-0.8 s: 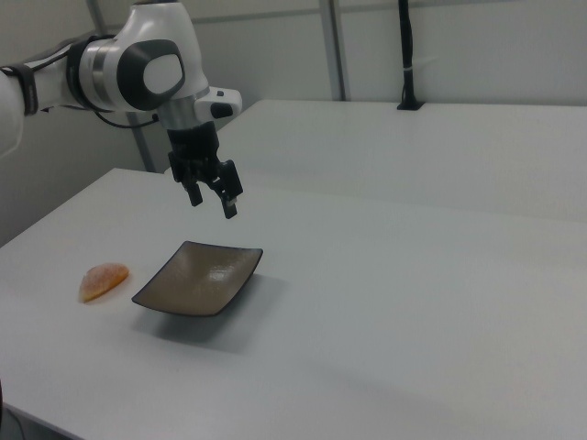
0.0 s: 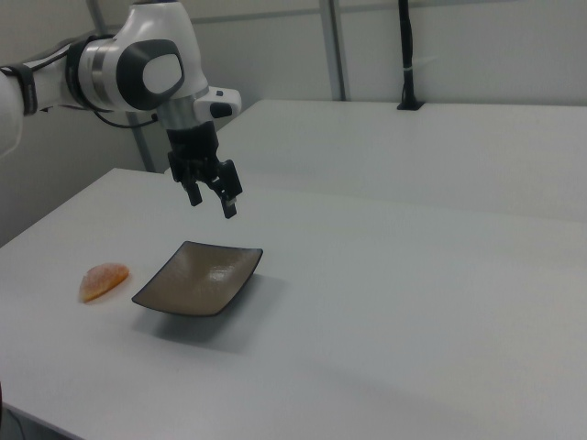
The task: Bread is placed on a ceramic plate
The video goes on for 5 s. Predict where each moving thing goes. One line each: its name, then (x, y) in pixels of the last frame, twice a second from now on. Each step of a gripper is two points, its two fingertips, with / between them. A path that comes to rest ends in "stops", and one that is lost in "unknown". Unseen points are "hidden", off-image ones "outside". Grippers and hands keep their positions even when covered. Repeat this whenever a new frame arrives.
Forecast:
bread: (103, 281) (103, 281) (103, 281) (103, 281) (106, 281) (110, 279) (115, 260) (120, 241) (163, 245) (190, 264) (194, 278)
gripper: (231, 216)/(200, 205) (196, 212)/(168, 200) (125, 219)/(101, 205) (104, 241)/(82, 225) (106, 277)/(86, 264) (112, 283)/(96, 274) (110, 281)/(103, 276) (116, 249)/(108, 244) (157, 238)/(149, 235) (194, 267)/(182, 262) (198, 271)/(176, 263)

